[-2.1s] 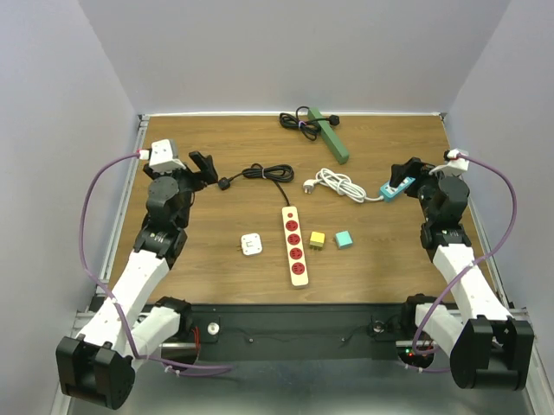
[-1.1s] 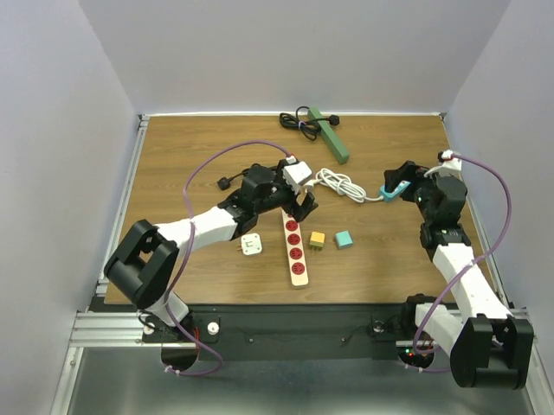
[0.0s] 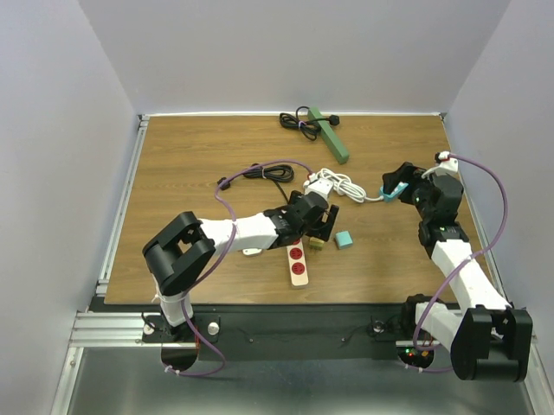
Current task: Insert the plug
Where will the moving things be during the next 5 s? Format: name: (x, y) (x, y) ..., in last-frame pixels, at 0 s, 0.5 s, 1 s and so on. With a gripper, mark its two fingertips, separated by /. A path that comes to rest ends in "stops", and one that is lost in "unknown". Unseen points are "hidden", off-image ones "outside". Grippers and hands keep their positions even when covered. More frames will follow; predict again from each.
yellow cube plug: (317, 240) hidden hidden hidden hidden (318, 239) (316, 237) (313, 230) (308, 210) (297, 215) (294, 214)
robot's left gripper: (303, 217)/(328, 228) (302, 228)/(328, 238) (307, 237)/(331, 248) (307, 235)/(320, 242) (307, 239)/(318, 249) (311, 238)/(320, 250) (311, 234)/(321, 246) (301, 228)/(319, 245) (272, 231)/(295, 245) (235, 219)/(260, 218) (231, 219)/(256, 218)
robot's right gripper: (383, 174)/(408, 180) (383, 174)/(408, 180) (383, 174)/(408, 180) (381, 174)/(405, 180) (357, 187)/(374, 189) (322, 220)/(333, 217) (311, 238)/(319, 235) (308, 231)/(312, 230) (307, 206)/(312, 205) (293, 211)/(301, 209) (290, 212)/(298, 210)

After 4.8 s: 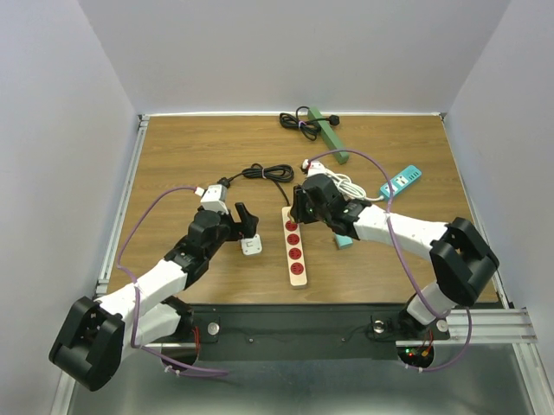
robot's right gripper: (291, 211)/(299, 209) (290, 210)/(298, 208) (288, 216)/(296, 215) (289, 216)/(297, 215) (285, 217)/(293, 216) (284, 219)/(292, 218) (284, 223)/(293, 222) stops

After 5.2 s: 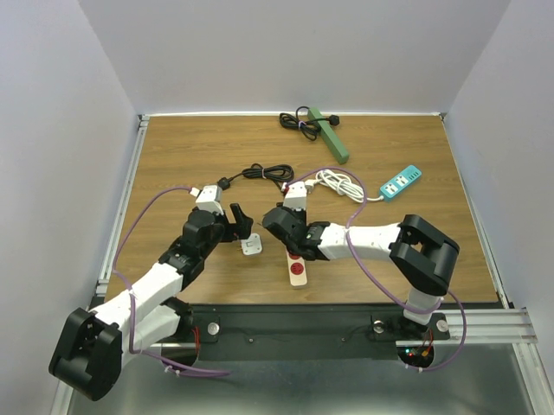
cream power strip with red sockets: (294, 246) (294, 241) (293, 232) stops
robot's left gripper: (226, 220)/(251, 219) (226, 215)/(251, 214) (227, 215)/(252, 214) (232, 210)/(256, 212) (290, 199)/(311, 213) (330, 219)/(344, 236) (335, 226)/(348, 243) (337, 235)/(348, 250) (339, 243)/(347, 258) (332, 237)/(343, 253) (320, 224)/(338, 240)
robot's right gripper: (284, 224)/(292, 223) (285, 214)/(293, 213) (283, 203)/(291, 202) (282, 206)/(310, 201) (320, 201)/(350, 202) (346, 234)/(375, 238) (349, 243)/(378, 248) (350, 249)/(379, 253) (356, 244)/(385, 248) (346, 221)/(375, 225) (349, 201)/(378, 207)

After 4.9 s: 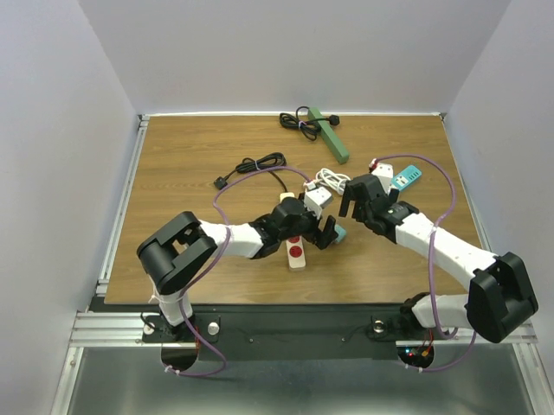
robot's left gripper: (320, 218)/(338, 235) (322, 222)/(340, 240) (328, 219)/(347, 236) (322, 223)/(341, 240) (317, 227)/(336, 244) (326, 234)/(331, 238) (318, 229)/(329, 241) (327, 219)/(346, 238) (329, 220)/(347, 236) (327, 225)/(337, 235) (334, 224)/(342, 236)
robot's right gripper: (348, 206)/(377, 212) (345, 197)/(374, 203) (350, 194)/(379, 201) (351, 200)/(379, 206) (352, 195)/(380, 202) (352, 199)/(379, 206) (346, 212)/(372, 218) (356, 206)/(381, 214) (356, 204)/(381, 212) (354, 204)/(378, 212) (336, 213)/(352, 217)

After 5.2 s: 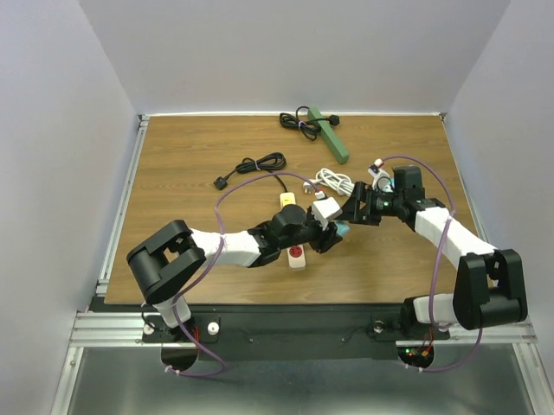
teal cube plug: (341, 229) (340, 229) (334, 213) (317, 206) (296, 215) (295, 219) (294, 219) (292, 220) (291, 220) (291, 220) hidden
robot's left gripper: (334, 226)/(342, 238) (333, 226)/(341, 237) (313, 217)/(332, 237) (242, 192)/(269, 194) (220, 193)/(247, 188) stops
robot's right gripper: (333, 217)/(346, 220) (333, 225)/(337, 227) (334, 217)/(338, 218) (308, 200)/(314, 199) (287, 209)/(295, 208) (292, 211)/(301, 210) (290, 211)/(299, 210) (286, 212)/(295, 211) stops

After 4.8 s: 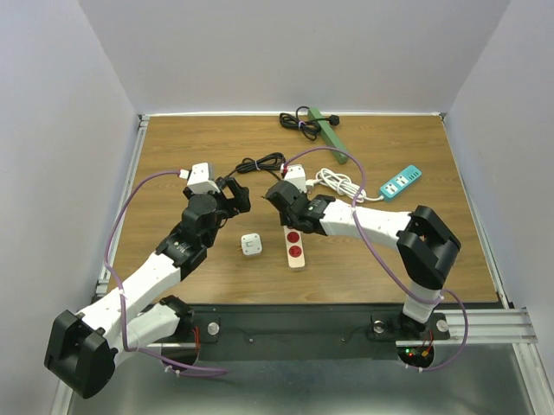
robot's left gripper: (219, 193)/(247, 188) (219, 193)/(246, 188) (218, 193)/(246, 188) (217, 193)/(245, 188) (214, 196)/(242, 190) (210, 205)/(237, 198) (220, 220)/(246, 216) (229, 244)/(253, 238) (236, 253)/(260, 247) (242, 250)/(266, 244) (249, 244)/(272, 239)
robot's right gripper: (287, 214)/(296, 212) (283, 216)/(292, 215) (284, 218)/(293, 217) (283, 221)/(292, 220) (283, 221)/(292, 220) (280, 235)/(306, 229) (312, 202)/(340, 203) (313, 206)/(340, 205) (315, 205)/(342, 205) (317, 205)/(344, 206) (319, 204)/(346, 204)

